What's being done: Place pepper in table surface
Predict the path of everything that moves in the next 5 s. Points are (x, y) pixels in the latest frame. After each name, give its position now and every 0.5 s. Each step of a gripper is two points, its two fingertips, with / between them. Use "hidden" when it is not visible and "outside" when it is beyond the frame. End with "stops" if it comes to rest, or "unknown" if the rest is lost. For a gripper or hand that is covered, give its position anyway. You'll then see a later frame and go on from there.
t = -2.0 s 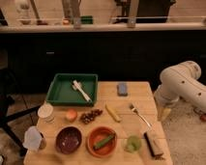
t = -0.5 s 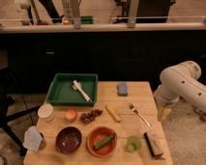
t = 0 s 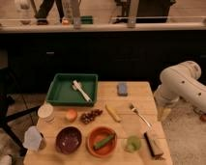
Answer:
robot's right gripper: (159, 120)/(153, 97) (156, 123)/(148, 99) (143, 132)/(132, 107) (131, 141)/(118, 116) (128, 142)/(114, 118) (127, 143)/(115, 118) (118, 143)/(107, 118) (109, 140)/(101, 124) (107, 144)/(99, 128) (106, 148)/(98, 133) (106, 150)/(97, 136)

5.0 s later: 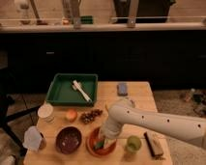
green pepper: (104, 142) (104, 142) (104, 142) (104, 140) (105, 135) (106, 127) (107, 120) (107, 120) (107, 120) (108, 116) (111, 108)
robot's right gripper: (106, 150)/(97, 136) (105, 149)/(97, 136) (105, 146)/(100, 139) (104, 141)/(103, 139) (104, 137)/(104, 135) (105, 130)/(104, 128) (105, 122)/(105, 120) (105, 122)/(105, 120) (105, 122)/(105, 120) (107, 119)/(107, 118) (110, 109)/(110, 108)

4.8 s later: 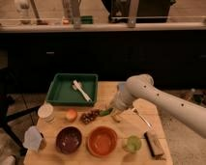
green pepper: (111, 111) (112, 103) (112, 103) (112, 102) (110, 101) (109, 99) (111, 98) (114, 98) stops
robot's right gripper: (109, 113)/(109, 111) (111, 105)/(110, 104) (110, 103)/(110, 102) (110, 103)/(110, 102) (108, 102)/(108, 100) (107, 99)/(107, 98) (109, 97)/(110, 96) (112, 99)/(113, 98) (112, 99)/(113, 98) (110, 103)/(115, 94) (109, 106)/(116, 92)

